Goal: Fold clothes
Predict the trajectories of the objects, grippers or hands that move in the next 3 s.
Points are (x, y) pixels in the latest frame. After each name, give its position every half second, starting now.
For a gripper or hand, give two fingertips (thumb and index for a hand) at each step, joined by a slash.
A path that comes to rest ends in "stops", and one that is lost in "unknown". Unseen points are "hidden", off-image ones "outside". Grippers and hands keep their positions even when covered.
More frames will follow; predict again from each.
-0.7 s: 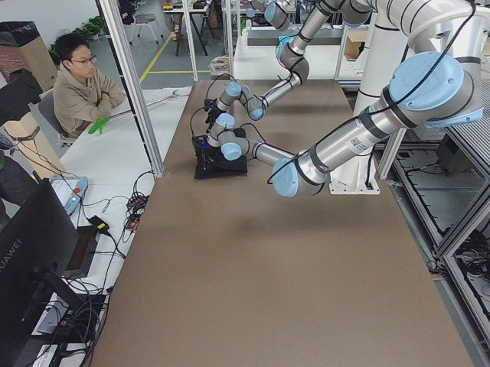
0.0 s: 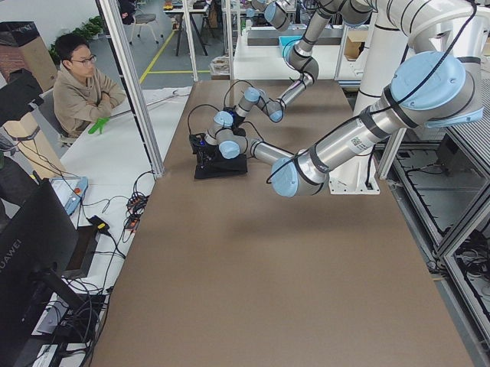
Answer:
black folded shirt: (220, 156) (217, 157) (213, 158) stops
left gripper: (201, 167)/(203, 164) (200, 168)/(201, 165) (198, 168)/(200, 165) (195, 170)/(196, 167) (189, 175)/(190, 172) (182, 180)/(183, 176) (178, 183)/(178, 180)
right gripper: (229, 134)/(230, 131) (218, 138)/(219, 136) (207, 143)/(208, 140) (199, 141)/(200, 138) (197, 129)/(199, 126) (196, 117)/(197, 114) (194, 108)/(196, 105)
hand on the left: (104, 93)/(109, 95) (104, 93)/(109, 95) (104, 93)/(109, 95) (104, 96)/(109, 99) (102, 106)/(106, 109) (101, 115)/(104, 120) (100, 122)/(102, 128)

